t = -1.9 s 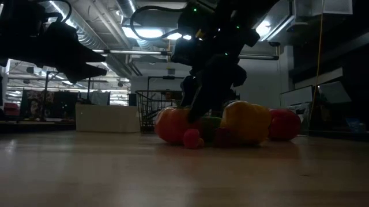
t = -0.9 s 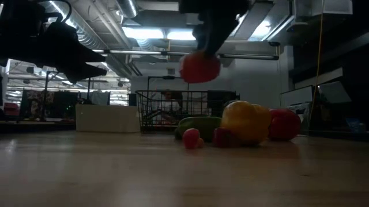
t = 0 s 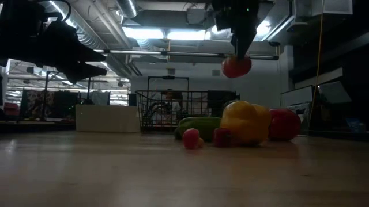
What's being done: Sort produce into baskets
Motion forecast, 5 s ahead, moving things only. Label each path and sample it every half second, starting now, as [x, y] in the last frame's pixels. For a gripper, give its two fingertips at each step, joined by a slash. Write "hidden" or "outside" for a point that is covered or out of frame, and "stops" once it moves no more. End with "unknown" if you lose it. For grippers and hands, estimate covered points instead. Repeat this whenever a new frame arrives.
orange-red tomato: [236, 67] [244, 95] hidden hidden hidden hidden hidden hidden hidden hidden hidden
robot's right gripper: [240, 55]/[238, 59] [245, 91]/[249, 92] [249, 110]/[254, 111] [249, 112]/[253, 114] [250, 113]/[254, 113] [244, 112]/[249, 113] [246, 104]/[250, 106] [240, 84]/[247, 94] [234, 76]/[240, 84] [230, 83]/[232, 84] [229, 105]/[235, 105]

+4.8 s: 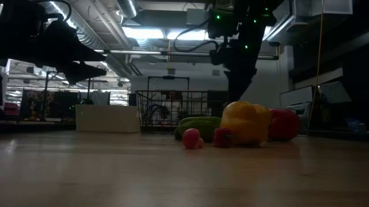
long dark eggplant: [219, 115] [219, 115] [219, 115] [221, 114] [226, 105] [214, 79] [199, 81] [195, 92] [194, 107] [194, 114] [193, 122]
large red bell pepper: [282, 124] [288, 125] [296, 125] stops
robot's left gripper: [106, 73]/[105, 60] [106, 73]/[105, 60] [106, 73]/[105, 60] [106, 73]/[105, 60] [106, 73]/[105, 60] [106, 73]/[105, 60] [106, 73]/[105, 60] [106, 73]/[105, 60] [102, 86]/[101, 74] stops
robot's right gripper: [230, 97]/[234, 97] [230, 117]/[235, 115] [237, 126]/[241, 125] [238, 122]/[240, 123] [237, 96]/[239, 99] [220, 68]/[220, 71] [212, 80]/[212, 79] [206, 88]/[206, 87] [199, 107]/[199, 105] [199, 110]/[199, 108] [200, 110]/[199, 107]

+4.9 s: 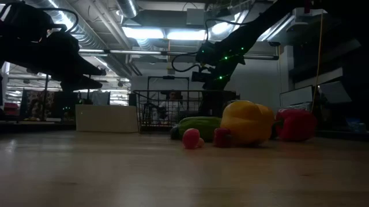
robot's right gripper: [199, 110]/[199, 108] [203, 98]/[202, 97] [224, 65]/[219, 69] [246, 40]/[242, 49] [231, 27]/[241, 42] [232, 36]/[254, 51] [220, 60]/[248, 75] [229, 84]/[256, 96] [228, 98]/[257, 110] [226, 103]/[254, 116] [231, 105]/[254, 116]

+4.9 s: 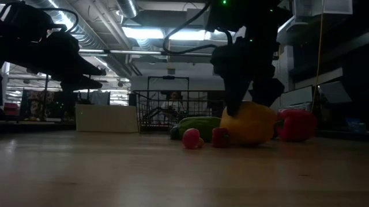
yellow bell pepper: [248, 123] [248, 120] [249, 117] [229, 78] [205, 55] [196, 74] [193, 96] [193, 101] [192, 109] [192, 116] [191, 120]
robot's left gripper: [102, 86]/[101, 75] [102, 86]/[101, 75] [102, 86]/[101, 74] [102, 86]/[101, 74] [102, 86]/[101, 75] [102, 87]/[101, 75] [101, 88]/[101, 75] [101, 88]/[101, 75] [101, 88]/[101, 75] [102, 87]/[102, 73] [116, 53]/[112, 34]
robot's right gripper: [229, 104]/[253, 116] [231, 106]/[253, 116] [235, 106]/[251, 115] [225, 59]/[238, 72] [197, 33]/[206, 45] [191, 63]/[198, 68] [187, 88]/[195, 91] [186, 92]/[195, 94] [184, 91]/[195, 94] [189, 87]/[199, 87] [205, 44]/[212, 47]

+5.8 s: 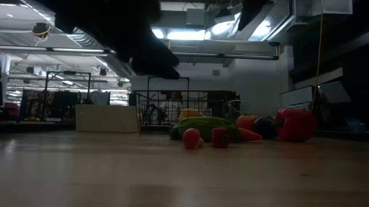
robot's left gripper: [179, 76]/[177, 64] [190, 111]/[196, 105] [196, 124]/[202, 120] [191, 141]/[199, 144] [192, 141]/[197, 143] [197, 102]/[200, 100] [163, 50]/[166, 47] [127, 53]/[131, 52] [113, 83]/[118, 83] [110, 107]/[115, 108] [105, 107]/[115, 109]
robot's right gripper: [241, 20]/[241, 25] [263, 17]/[257, 18] [279, 39]/[275, 41] [265, 66]/[259, 73] [266, 89]/[259, 91] [262, 91]/[255, 93] stops

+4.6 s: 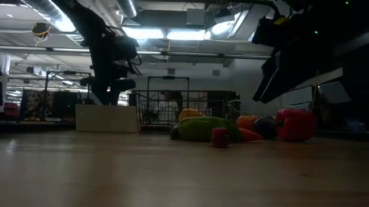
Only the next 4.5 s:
small dark red pepper: [220, 137] [220, 137] [220, 137] [220, 137] [220, 137] [220, 137] [220, 137] [223, 138] [234, 139] [235, 139]
robot's left gripper: [108, 107]/[115, 109] [106, 107]/[115, 109] [116, 95]/[124, 96] [155, 63]/[160, 57] [180, 32]/[181, 19] [212, 69]/[214, 60] [218, 112]/[221, 109] [220, 128]/[223, 128] [220, 134]/[223, 135] [226, 125]/[230, 125]

